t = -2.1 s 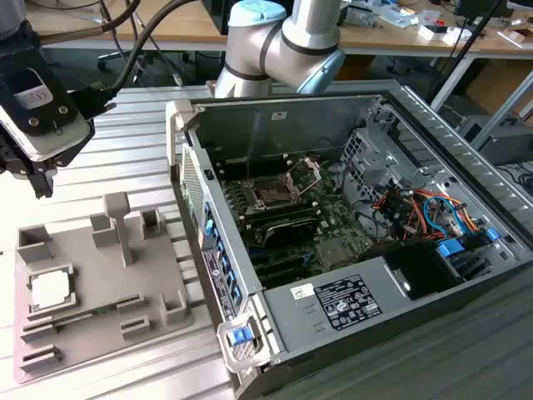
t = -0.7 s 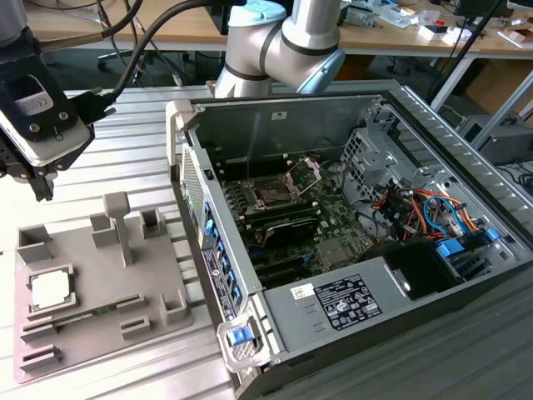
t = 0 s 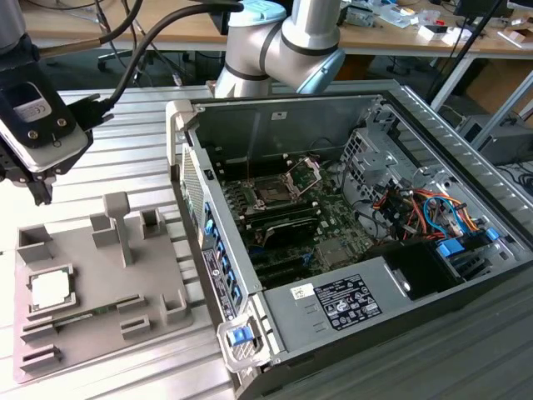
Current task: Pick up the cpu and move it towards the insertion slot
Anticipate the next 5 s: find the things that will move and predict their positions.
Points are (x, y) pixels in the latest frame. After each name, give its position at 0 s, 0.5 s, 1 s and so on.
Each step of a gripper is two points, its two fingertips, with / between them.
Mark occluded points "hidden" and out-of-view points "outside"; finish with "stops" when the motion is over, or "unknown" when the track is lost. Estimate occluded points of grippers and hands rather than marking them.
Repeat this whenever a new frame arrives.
black two-finger gripper: (38, 204)/(47, 202) (39, 205)/(48, 204) (39, 206)/(48, 204) (39, 208)/(48, 206) (39, 209)/(48, 208) (39, 211)/(48, 209) (39, 212)/(49, 210) (40, 213)/(49, 211) stops

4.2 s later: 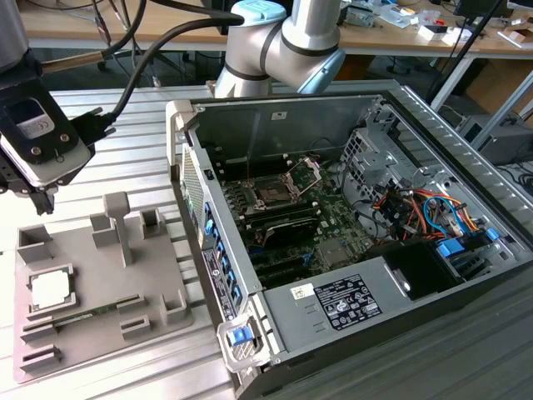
black two-finger gripper: (41, 214)/(50, 212) (41, 216)/(50, 214) (41, 217)/(50, 216) (42, 219)/(51, 217) (42, 220)/(51, 218) (42, 221)/(51, 220) (42, 222)/(51, 221) (42, 223)/(52, 222) stops

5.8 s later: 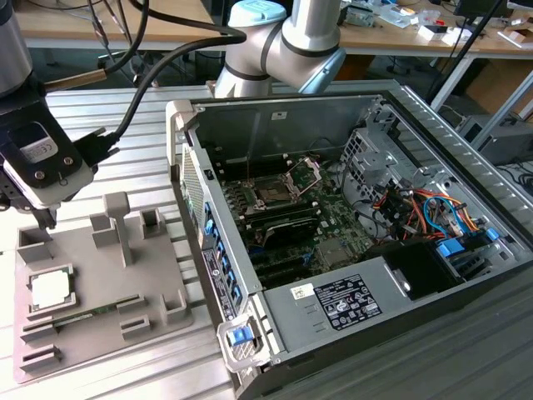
black two-finger gripper: (43, 229)/(52, 227) (43, 230)/(52, 229) (43, 232)/(53, 230) (44, 233)/(53, 232) (44, 235)/(53, 233) (45, 237)/(54, 235) (46, 239)/(55, 237) (47, 241)/(56, 240) (48, 243)/(57, 242) stops

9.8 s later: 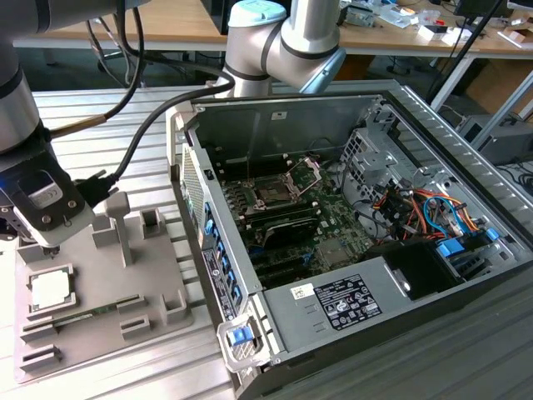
black two-finger gripper: (47, 255)/(56, 253) (47, 256)/(56, 254) (47, 256)/(56, 254) (47, 256)/(56, 255) (47, 257)/(56, 255) (47, 258)/(56, 257) (47, 260)/(55, 258) (47, 261)/(55, 259) (47, 262)/(55, 261) (47, 264)/(55, 262) (45, 267)/(53, 265)

